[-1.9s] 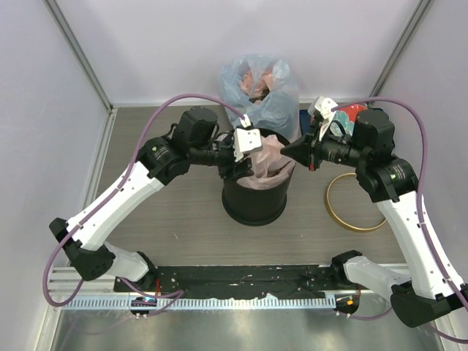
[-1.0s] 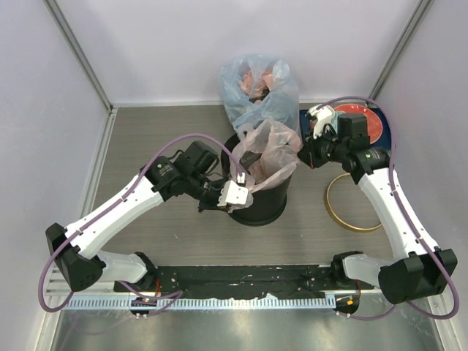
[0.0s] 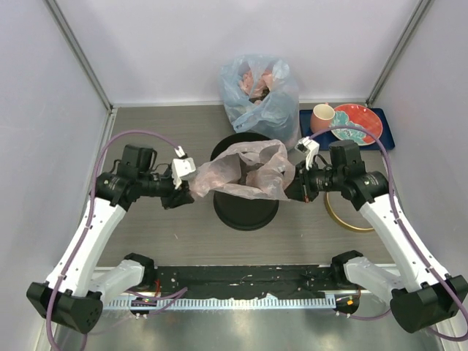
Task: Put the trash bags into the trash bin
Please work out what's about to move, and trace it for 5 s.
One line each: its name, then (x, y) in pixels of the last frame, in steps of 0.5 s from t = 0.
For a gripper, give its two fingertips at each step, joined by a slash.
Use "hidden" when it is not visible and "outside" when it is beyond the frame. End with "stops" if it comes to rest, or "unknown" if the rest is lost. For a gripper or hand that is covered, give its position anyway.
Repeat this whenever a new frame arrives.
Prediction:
pink plastic trash bag: (247, 170) (247, 169) (247, 169) (247, 167) (247, 165) (247, 163) (248, 161) stops
robot's left gripper: (193, 194)/(195, 201) (179, 157)/(194, 184) (204, 125)/(218, 147) (214, 139)/(224, 154) (211, 140)/(224, 159) (223, 150)/(225, 153) (215, 134)/(215, 134) (217, 137)/(217, 138) (218, 147)/(218, 147) (211, 154)/(211, 154) (188, 101)/(204, 110)
robot's right gripper: (283, 194)/(283, 194) (297, 176)/(311, 163) (283, 170)/(296, 159) (293, 163)/(298, 159) (297, 155)/(297, 155) (298, 150)/(298, 150) (296, 144)/(297, 143) (293, 148)/(294, 147) (291, 161)/(291, 161) (295, 162)/(295, 162) (294, 158)/(294, 157)

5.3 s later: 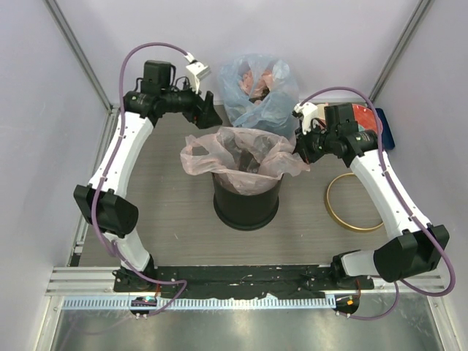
pink plastic trash bag: (245, 159) (245, 159) (247, 161) (249, 162) (249, 162) (250, 162) (252, 165) (253, 173) (250, 176) (250, 174) (246, 176)
robot's left gripper: (210, 110)/(223, 121) (225, 132)/(226, 132) (225, 147)/(225, 147) (196, 120)/(209, 125) (200, 124)/(213, 148) (220, 151)/(221, 153) (203, 193)/(203, 194) (212, 219)/(212, 219) (187, 174)/(195, 194) (207, 172)/(212, 192) (214, 183)/(214, 183)
robot's right gripper: (293, 156)/(294, 155) (293, 155)/(293, 155) (292, 168)/(292, 167) (293, 170)/(293, 170) (293, 169)/(293, 169) (293, 169)/(294, 169) (296, 178)/(296, 178) (296, 185)/(296, 185) (298, 186)/(298, 186) (297, 184)/(297, 184) (285, 184)/(286, 184)

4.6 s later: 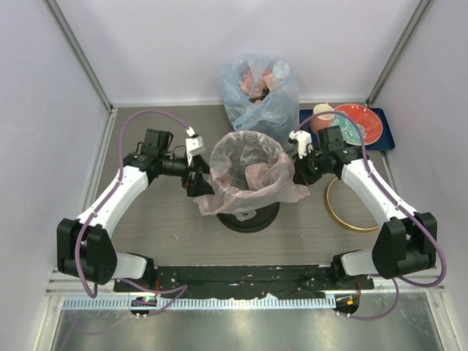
pink plastic trash bag: (250, 174) (245, 176) (241, 190) (241, 197) (244, 196) (245, 197) (244, 198) (243, 200) (238, 196) (233, 189) (231, 187)
black trash bin: (247, 183) (246, 184) (240, 195) (240, 199) (240, 198) (241, 197) (241, 197) (241, 197) (239, 198) (235, 194) (235, 193)
robot's left gripper: (212, 173)/(216, 191) (207, 184)/(207, 184) (191, 193)/(191, 194) (189, 197)/(189, 197) (172, 171)/(180, 189) (165, 159)/(180, 177) (170, 163)/(185, 178) (169, 160)/(185, 175) (168, 161)/(184, 175) (165, 160)/(181, 175) (165, 145)/(182, 159)
robot's right gripper: (295, 182)/(295, 181) (281, 188)/(281, 188) (297, 194)/(297, 194) (296, 202)/(296, 202) (303, 198)/(316, 189) (304, 161)/(318, 147) (266, 167)/(273, 152) (240, 207)/(243, 198) (255, 224)/(256, 221) (246, 224)/(247, 222) (245, 213)/(246, 210)

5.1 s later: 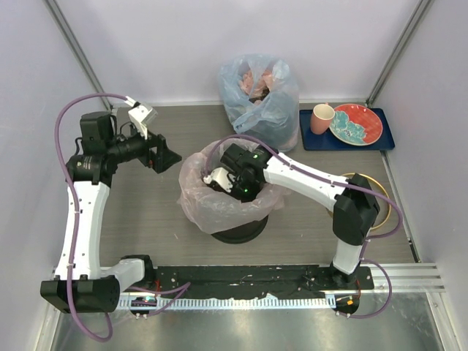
pink plastic trash bag: (231, 186) (232, 190) (233, 189) (234, 191) (236, 187) (237, 186) (241, 187) stops
robot's left gripper: (165, 142)/(182, 156) (169, 147)/(183, 161) (212, 156)/(219, 178) (223, 198)/(227, 209) (215, 213)/(219, 223) (214, 213)/(218, 225) (220, 205)/(225, 216) (234, 188)/(240, 201) (224, 163)/(233, 179) (191, 161)/(202, 173) (190, 161)/(201, 170)
robot's right gripper: (246, 214)/(247, 211) (238, 204)/(240, 197) (266, 136)/(273, 131) (277, 145)/(287, 142) (274, 149)/(286, 145) (267, 156)/(273, 152) (269, 153)/(269, 153) (268, 155)/(268, 154) (264, 162)/(274, 155) (246, 169)/(253, 156) (247, 227)/(248, 216)

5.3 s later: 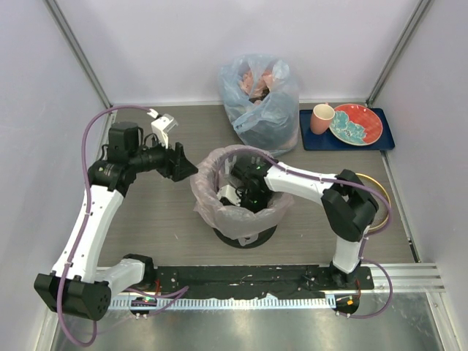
gold rim ring: (358, 203) (358, 203) (358, 203) (358, 203) (358, 203) (358, 203) (358, 202) (359, 183) (301, 175) (258, 171) (248, 180)
robot's left gripper: (186, 160)/(198, 169) (189, 165)/(198, 171) (189, 166)/(198, 172) (190, 172)/(201, 181) (174, 159)/(193, 169) (175, 158)/(194, 167) (176, 158)/(194, 168) (175, 158)/(194, 168) (177, 160)/(195, 170) (179, 166)/(196, 175) (179, 168)/(197, 177)
robot's right gripper: (253, 232)/(254, 220) (253, 228)/(254, 219) (248, 219)/(250, 209) (246, 185)/(252, 170) (352, 177)/(375, 172) (376, 210)/(395, 215) (381, 217)/(390, 220) (401, 185)/(403, 185) (323, 122)/(324, 120) (280, 146)/(281, 144) (269, 153)/(270, 151)

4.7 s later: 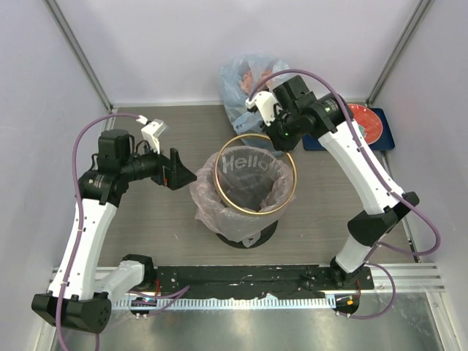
gold rim ring: (256, 174) (247, 182) (247, 182) (248, 182) (248, 182) (247, 182) (246, 182) (241, 183) stops
robot's left gripper: (179, 167)/(197, 176) (180, 169)/(197, 178) (182, 156)/(197, 165) (198, 151)/(213, 162) (194, 156)/(206, 163) (202, 148)/(215, 158) (213, 157)/(217, 161) (210, 157)/(215, 162) (196, 143)/(214, 160) (215, 162)/(222, 181) (219, 170)/(223, 191)
robot's right gripper: (276, 148)/(277, 147) (267, 154)/(269, 152) (265, 155)/(268, 151) (261, 155)/(265, 149) (259, 154)/(265, 146) (258, 153)/(264, 145) (258, 153)/(263, 146) (258, 158)/(263, 150) (260, 145)/(275, 128) (271, 166)/(278, 154) (264, 177)/(268, 168)

